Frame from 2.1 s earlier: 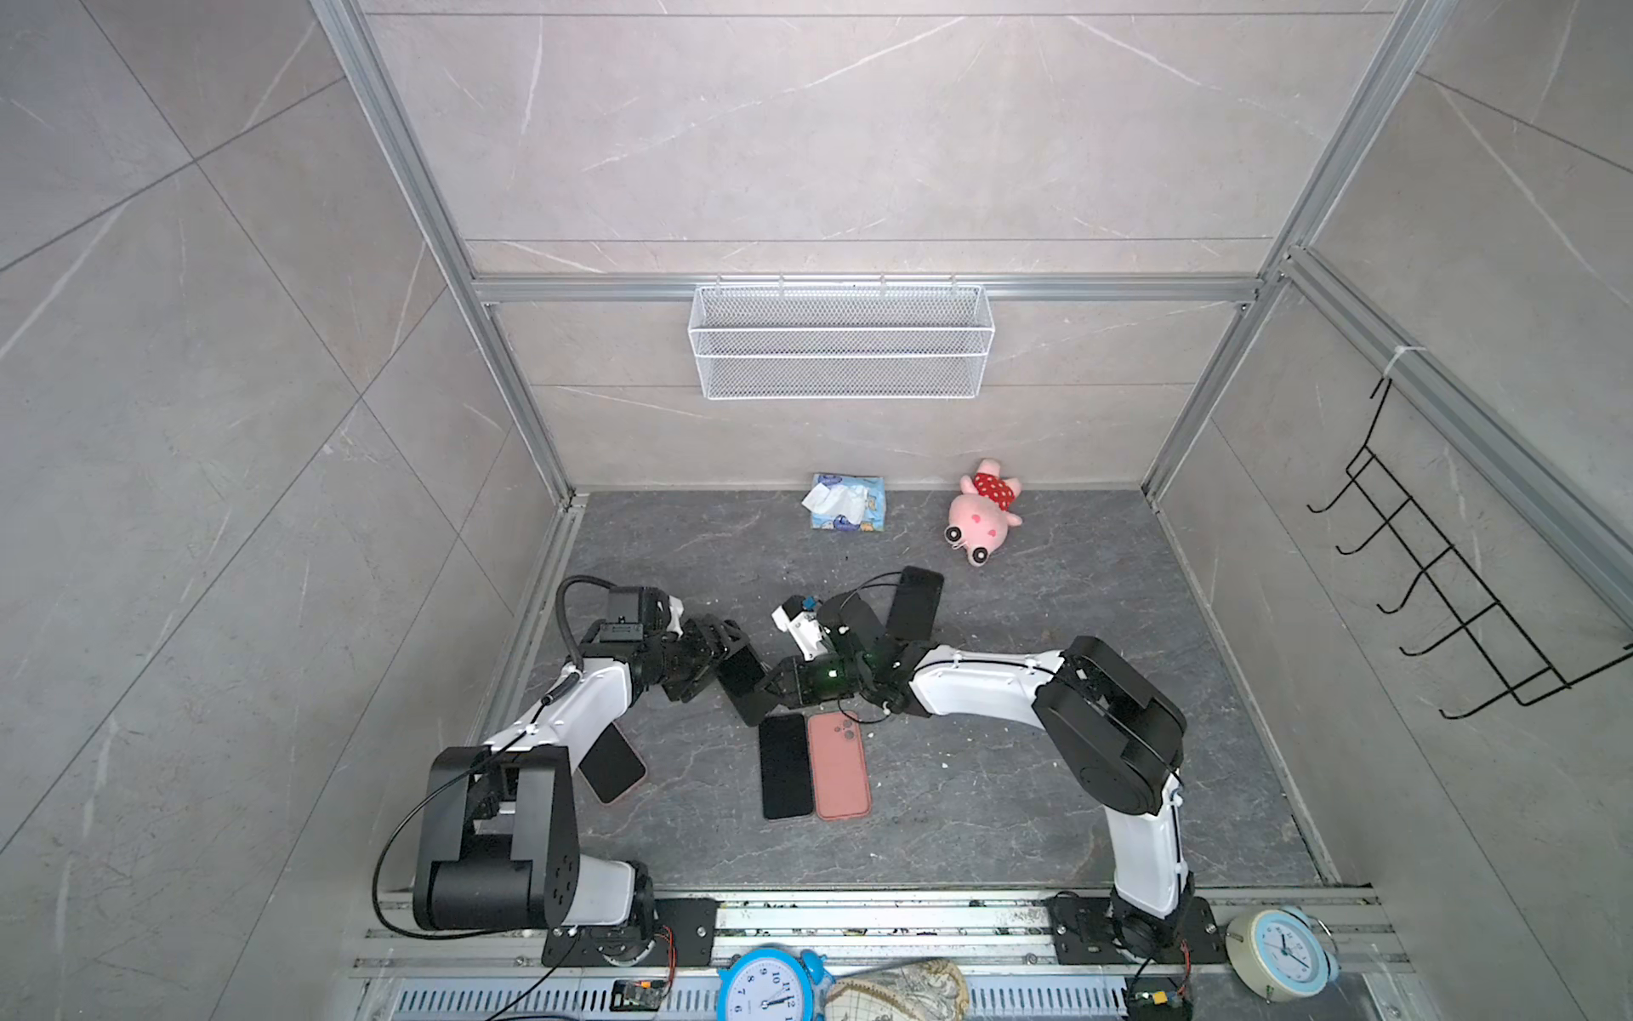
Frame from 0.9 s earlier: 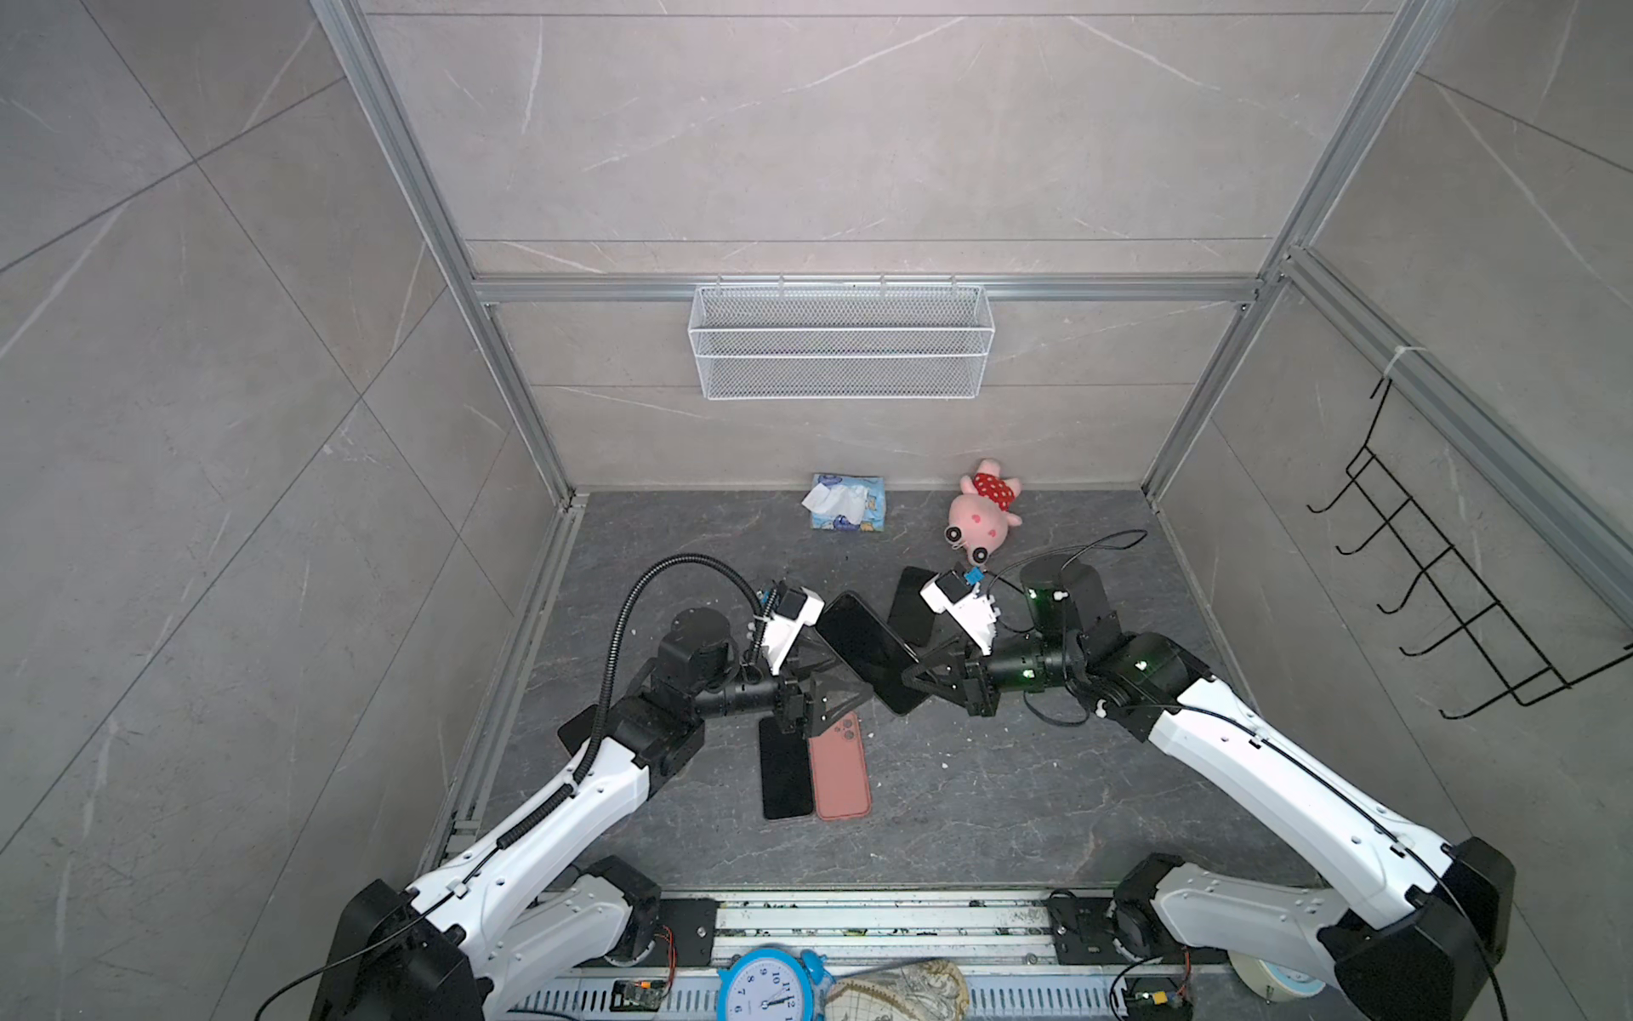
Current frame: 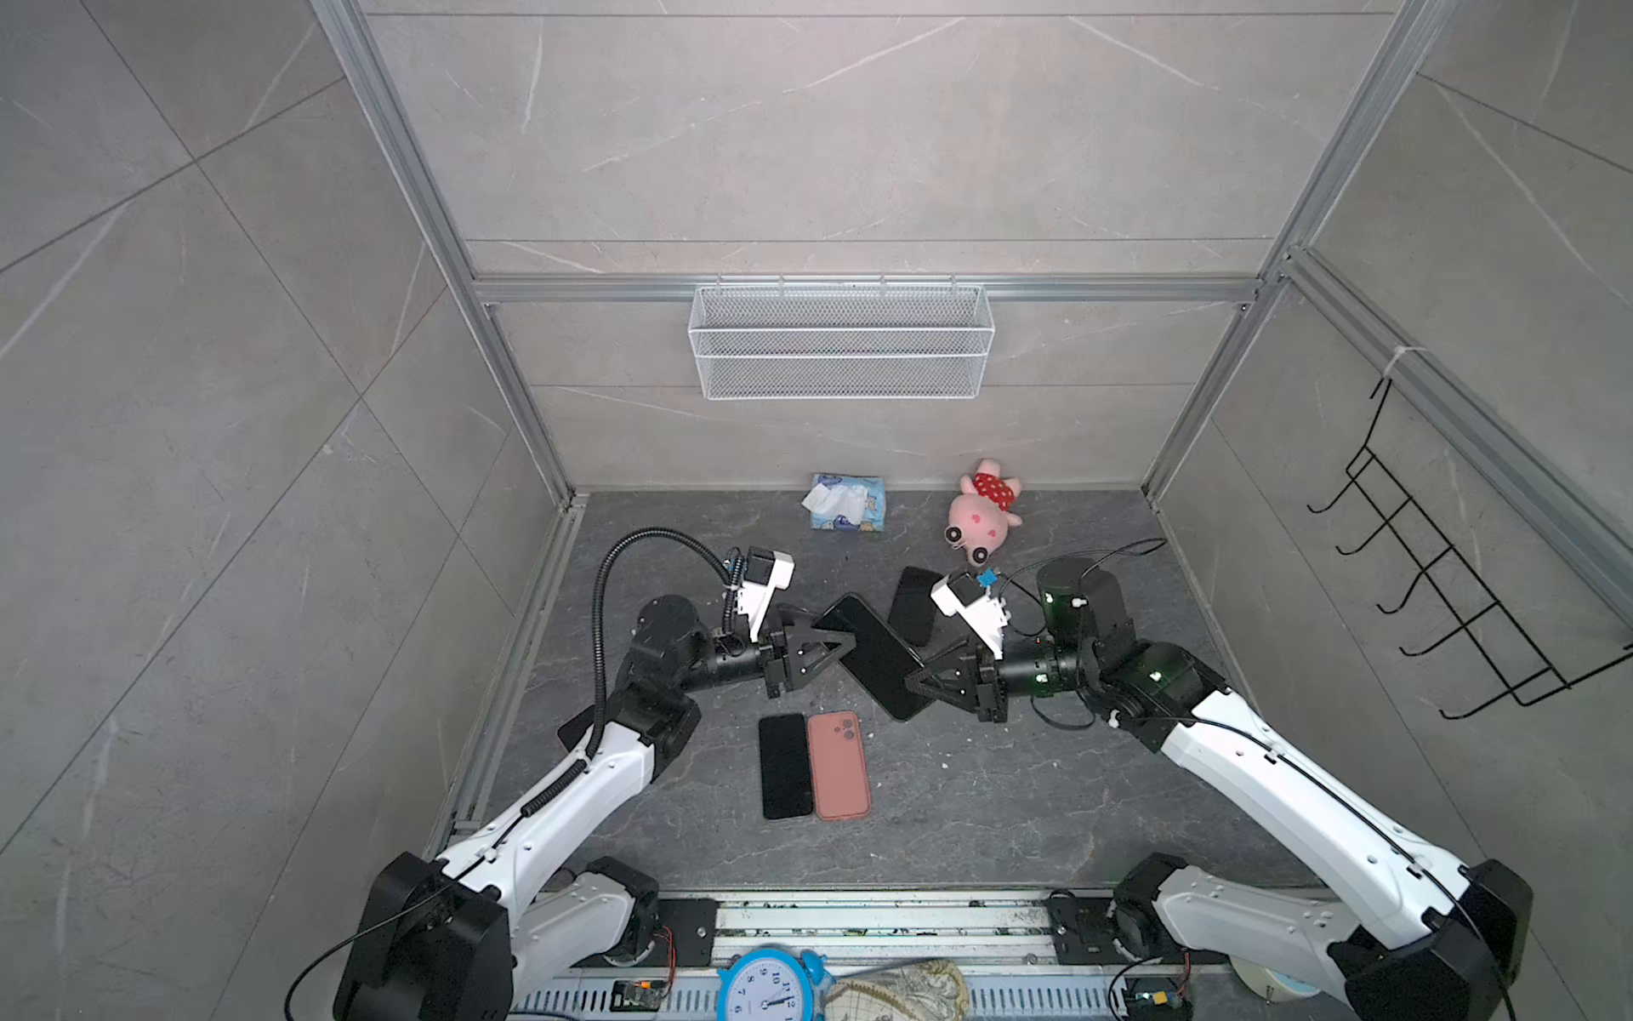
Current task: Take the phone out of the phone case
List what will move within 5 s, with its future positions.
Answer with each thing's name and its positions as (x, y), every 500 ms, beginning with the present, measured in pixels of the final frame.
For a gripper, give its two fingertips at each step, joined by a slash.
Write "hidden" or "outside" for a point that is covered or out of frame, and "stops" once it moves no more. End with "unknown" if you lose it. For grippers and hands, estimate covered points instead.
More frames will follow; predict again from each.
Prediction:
black phone with silver rim: (875, 656) (875, 653) (825, 591) (817, 575) (820, 578) stops
black phone case: (875, 656) (875, 653) (825, 591) (817, 575) (820, 578) stops
robot's left gripper: (847, 627)/(854, 644) (851, 634)/(852, 641) (803, 590)/(805, 590) (785, 575)/(786, 573) (790, 584)/(791, 581) (793, 583)/(794, 581) (798, 592)/(797, 589) (822, 600)/(822, 596) (801, 592)/(801, 587) stops
robot's right gripper: (907, 682)/(908, 678) (906, 679)/(908, 675) (927, 650)/(945, 637) (897, 625)/(905, 622) (877, 609)/(879, 610) (873, 604)/(873, 604) (873, 617)/(874, 615) (883, 649)/(885, 646) (905, 669)/(925, 645) (884, 627)/(886, 625) (883, 609)/(882, 608)

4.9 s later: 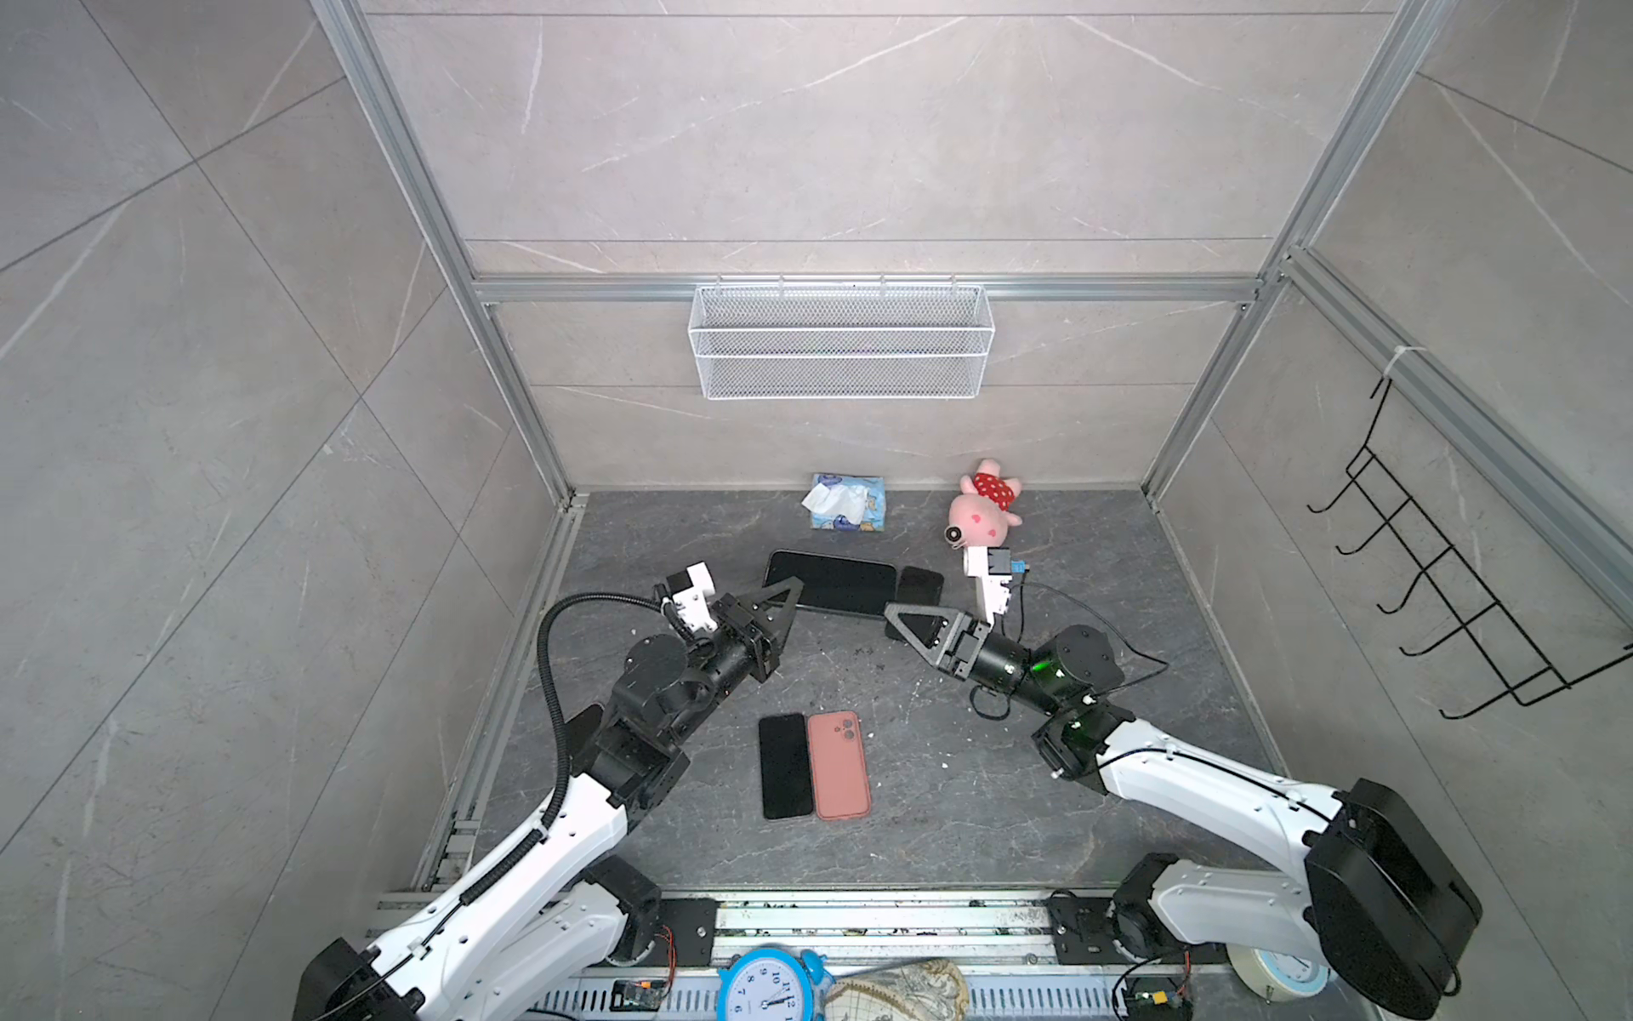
black phone with silver rim: (832, 585) (830, 580) (845, 572) (863, 564) (842, 551) (849, 600) (858, 631) (873, 637) (876, 641) (880, 641) (883, 627)
black phone case: (832, 585) (830, 580) (845, 572) (863, 564) (842, 551) (849, 600) (858, 631) (873, 637) (876, 641) (880, 641) (883, 627)
robot's left gripper: (801, 587)/(800, 583) (798, 584)/(798, 580) (815, 573)/(815, 569) (839, 557)/(839, 552) (810, 542)/(811, 538) (834, 586)/(837, 590) (849, 609)/(851, 615) (861, 615)/(861, 621) (863, 618)/(863, 624) (865, 620)/(865, 626) (886, 595)/(886, 600)
robot's right gripper: (886, 609)/(884, 609) (880, 607)/(879, 608) (888, 612)/(890, 608) (881, 615)/(882, 614) (929, 659)/(951, 626) (931, 685)/(949, 648) (920, 700)/(922, 657) (909, 694)/(906, 659) (908, 691)/(907, 677) stops

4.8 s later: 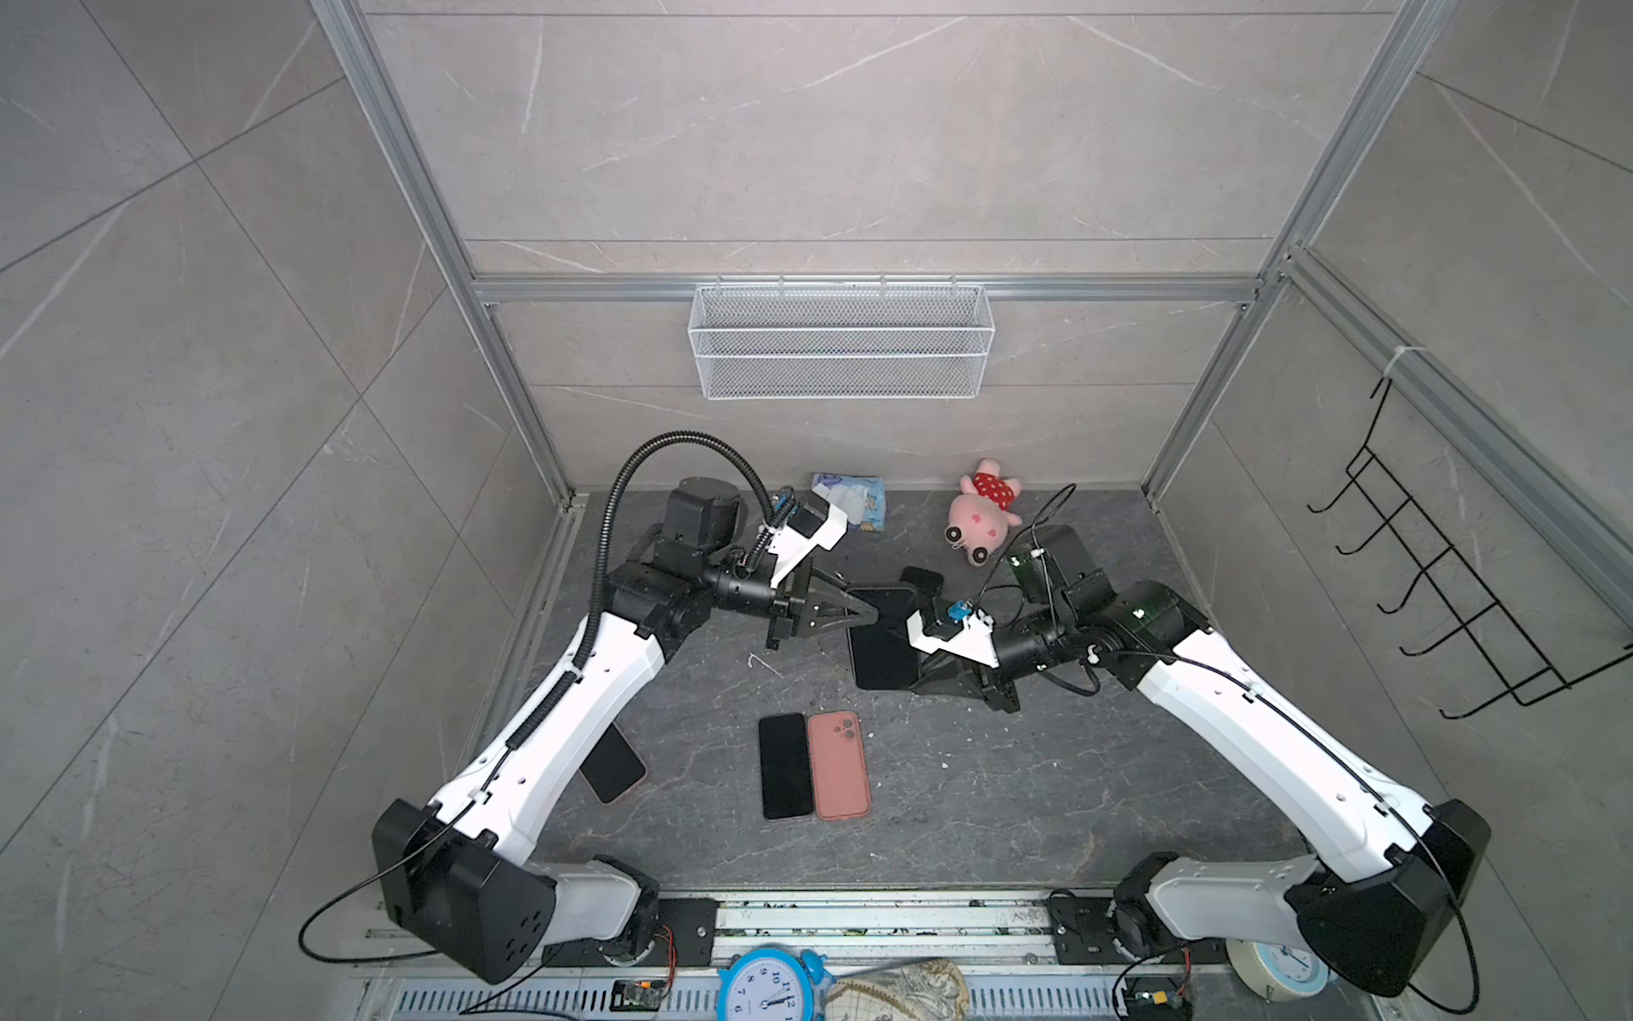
black phone with silver rim: (885, 636) (879, 614) (873, 593) (867, 572) (849, 567) stops
black phone case: (885, 636) (879, 614) (873, 593) (867, 572) (849, 567) stops
robot's left gripper: (875, 607)/(875, 613) (900, 571)/(899, 576) (910, 559)/(909, 562) (877, 529)/(878, 530) (836, 514)/(837, 511) stops
robot's right gripper: (912, 691)/(911, 682) (905, 670)/(904, 660) (883, 657)/(883, 655) (898, 685)/(906, 656) (916, 650)/(930, 635) (891, 627)/(898, 624) stops

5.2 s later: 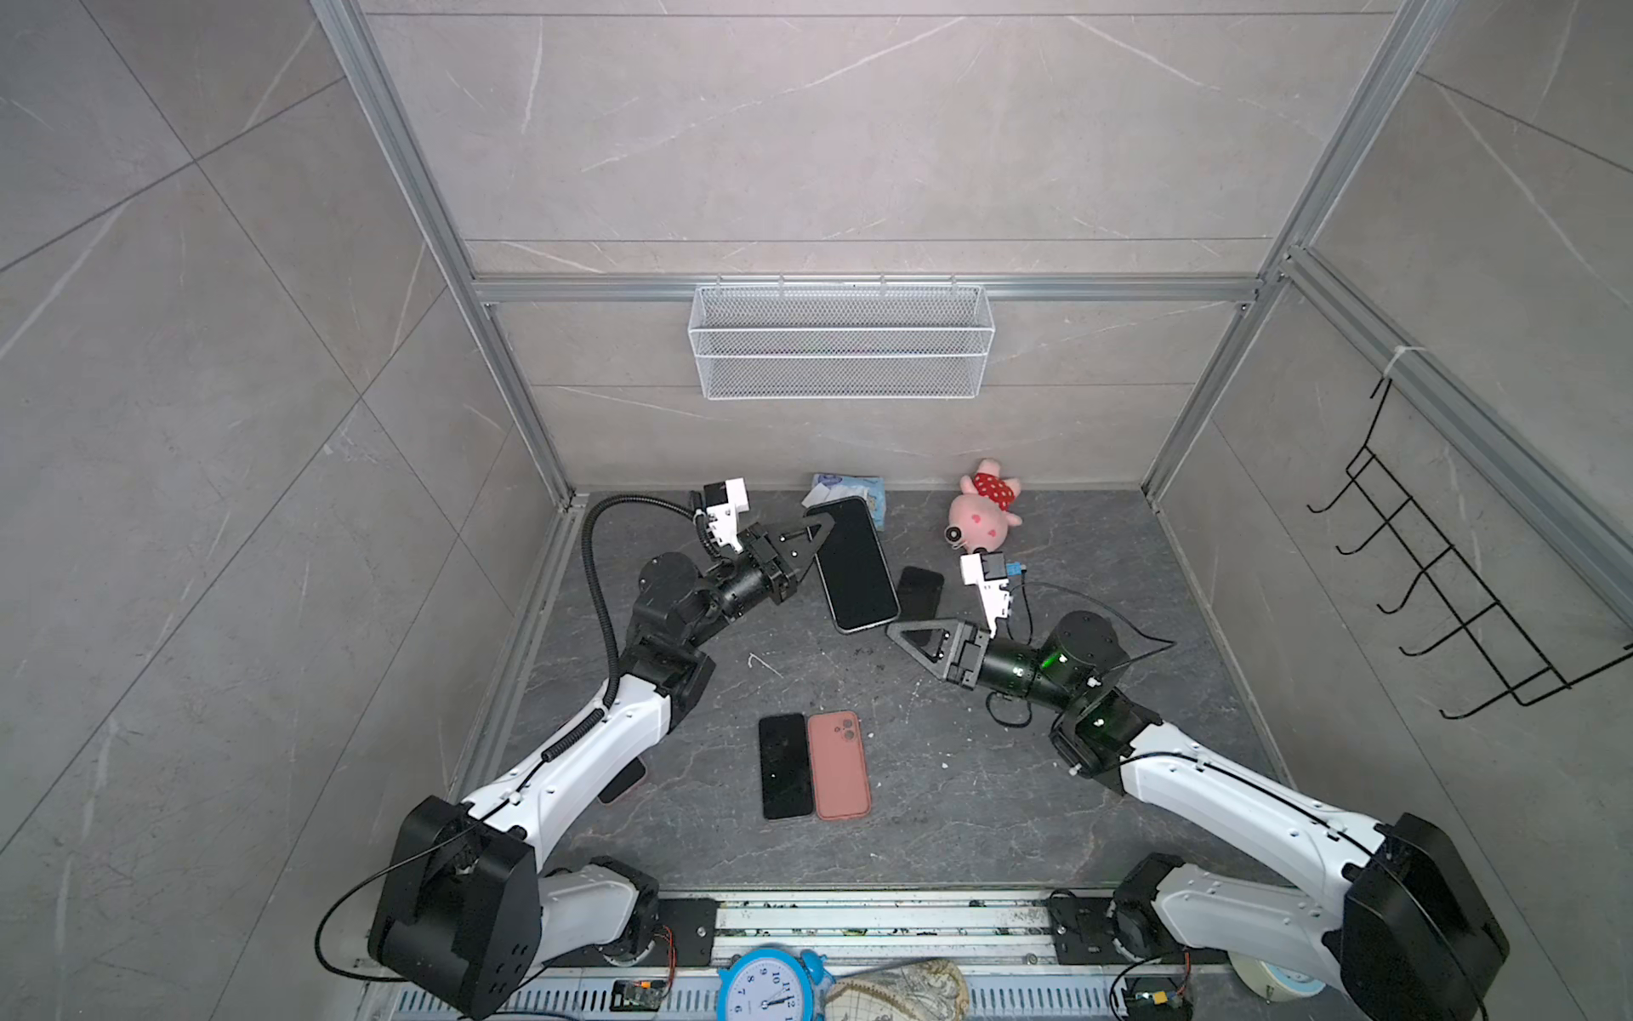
black phone with silver rim: (855, 564) (852, 562) (867, 579) (880, 619) (893, 658) (898, 678) (896, 694) (892, 704) (890, 716) (888, 730) (896, 763)
black phone case: (855, 564) (852, 562) (870, 579) (884, 622) (898, 665) (905, 682) (908, 694) (917, 700) (951, 690) (1001, 670) (1004, 695)
robot's left gripper: (833, 524)/(833, 521) (834, 523)/(834, 520) (850, 538)/(850, 535) (857, 572)/(861, 557) (842, 616)/(869, 600) (883, 671)/(926, 690) (887, 675)/(921, 699) (890, 695)/(895, 699) (883, 691)/(889, 697) (888, 734)/(892, 739) (905, 777)/(907, 782)
robot's right gripper: (888, 628)/(890, 627) (884, 628)/(886, 627) (883, 615)/(884, 617) (896, 635)/(896, 635) (908, 674)/(908, 675) (913, 685)/(914, 686) (915, 685)/(915, 686) (916, 699)/(917, 700) (969, 727)/(970, 728) (1027, 685)/(1029, 686) (1018, 723)/(1020, 723)

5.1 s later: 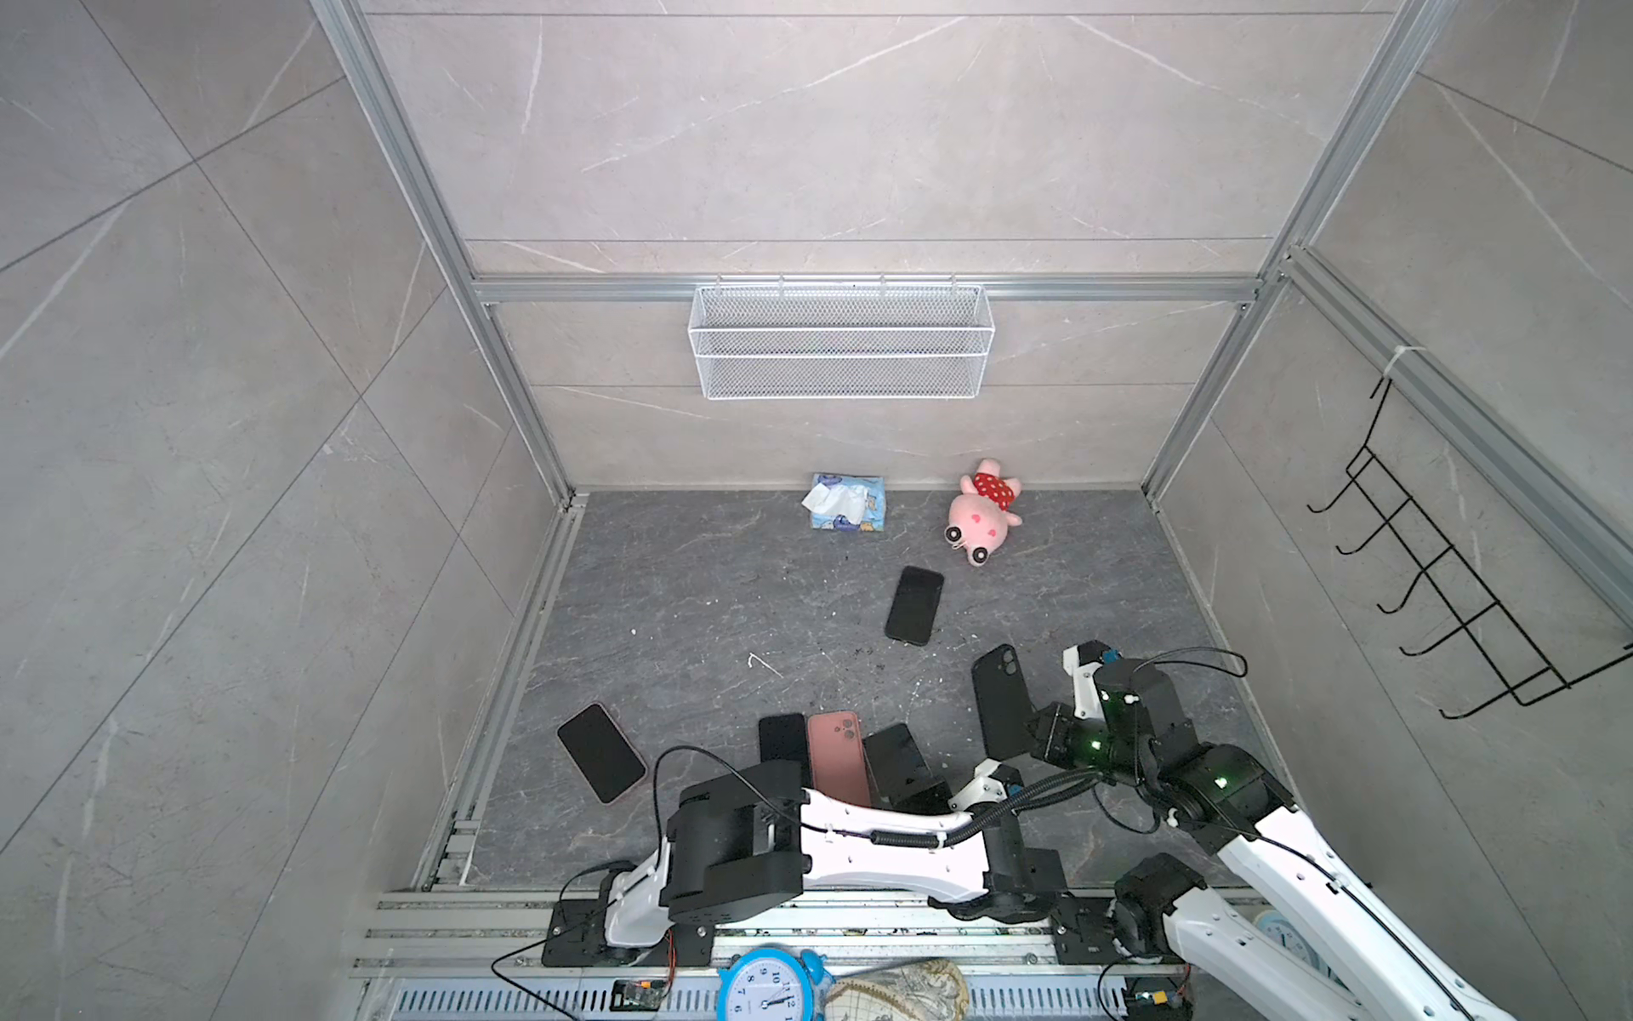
black phone with silver rim: (898, 771) (893, 768) (888, 756) (888, 756) (887, 755) (875, 750) (858, 752) (829, 761) stops
black phone case: (1003, 702) (993, 740) (982, 748) (980, 758) (943, 762) (930, 745) (906, 748) (879, 759) stops
pink phone case: (837, 763) (837, 763) (837, 763) (837, 763) (836, 763) (826, 761) (807, 763) (778, 773) stops
bare black phone: (786, 766) (786, 766) (786, 766) (786, 766) (785, 766) (770, 766) (745, 768) hidden hidden hidden hidden
robot's left gripper: (904, 779)/(906, 784) (898, 783)/(906, 806) (879, 774)/(893, 813) (866, 770)/(896, 821) (804, 769)/(863, 812) (748, 742)/(822, 768) (739, 723)/(813, 740) (742, 715)/(816, 732) (764, 707)/(836, 725) (781, 725)/(849, 746) (766, 723)/(834, 741)
robot's right gripper: (1019, 724)/(1021, 725) (1008, 765)/(1010, 766) (998, 771)/(999, 772) (998, 783)/(999, 784) (961, 788)/(963, 789) (951, 765)/(952, 766) (918, 777)/(920, 777) (873, 779)/(910, 791) (934, 749)/(993, 767) (885, 619)/(942, 632) (881, 613)/(936, 621)

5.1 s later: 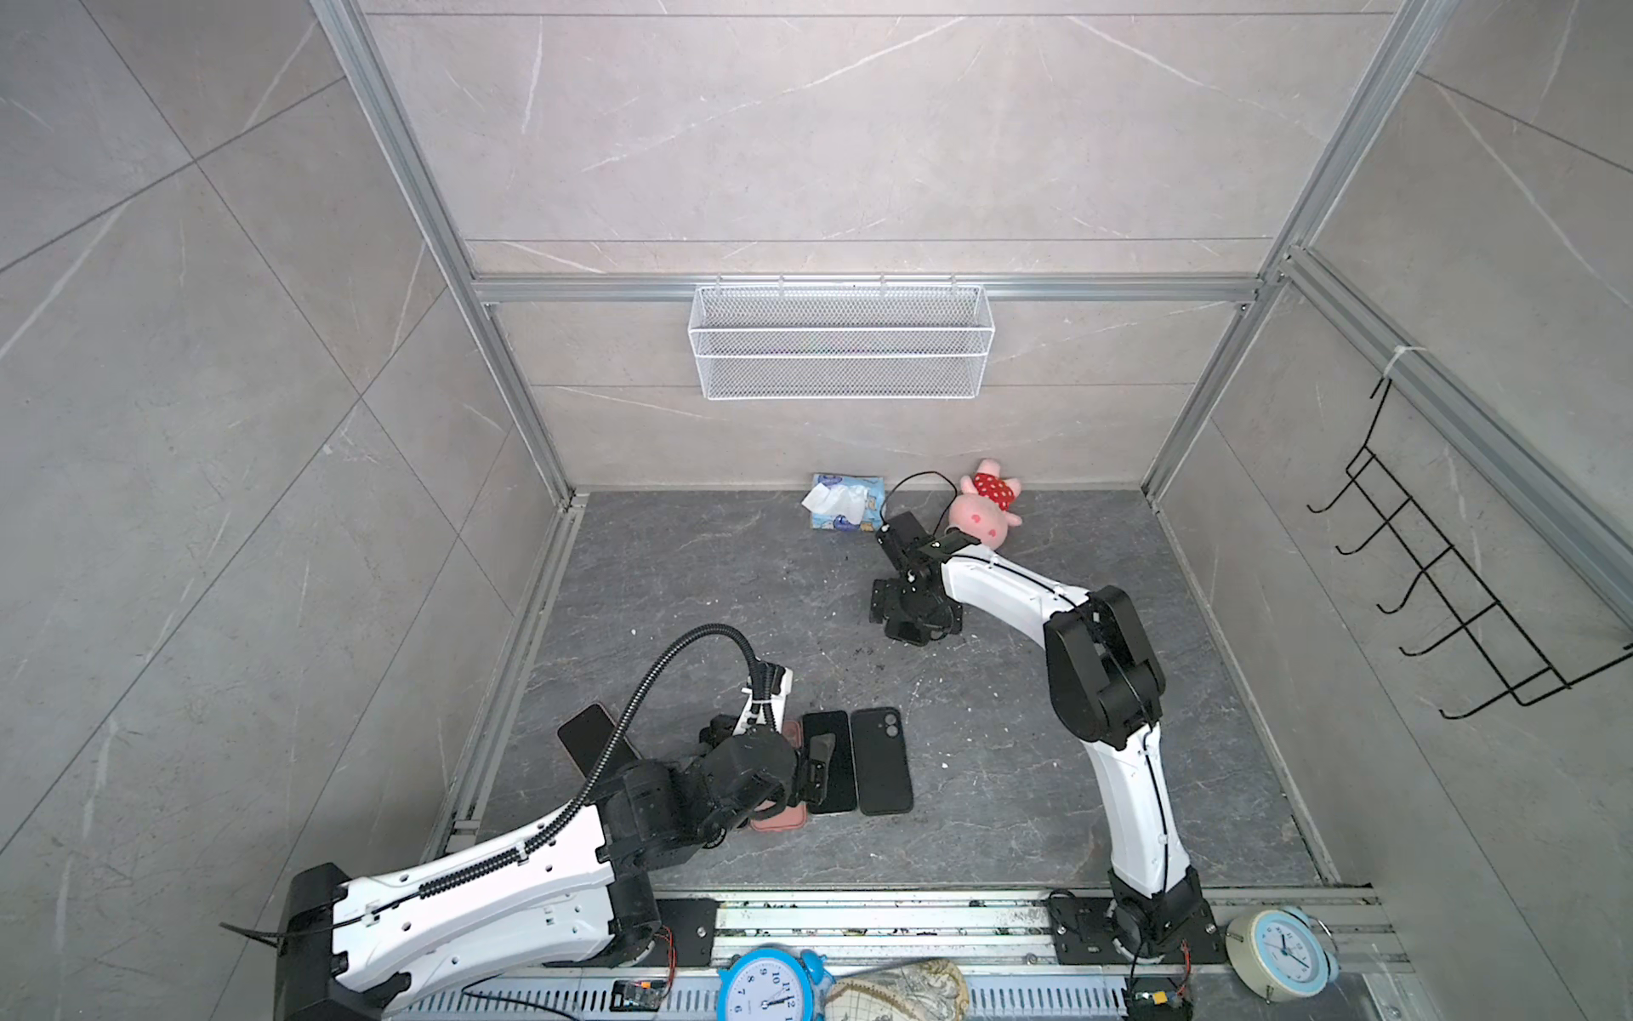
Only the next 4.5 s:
black phone in dark case: (914, 605) (914, 605) (918, 609) (935, 627) (936, 639) (908, 668) (904, 676) (896, 670) (866, 620) (857, 588)
robot's left gripper: (763, 723)/(832, 740) (757, 720)/(826, 737) (759, 720)/(828, 737) (783, 688)/(846, 686) (844, 666)/(889, 649) (870, 658)/(898, 642) (878, 650)/(890, 642) (879, 647)/(883, 645) (827, 608)/(829, 604) (823, 573)/(823, 571)
robot's right gripper: (882, 616)/(937, 623) (883, 618)/(936, 623) (890, 616)/(935, 618) (918, 647)/(961, 647) (918, 656)/(961, 652) (892, 690)/(930, 676) (887, 700)/(924, 684) (887, 702)/(924, 686) (918, 661)/(947, 663) (907, 654)/(915, 658)

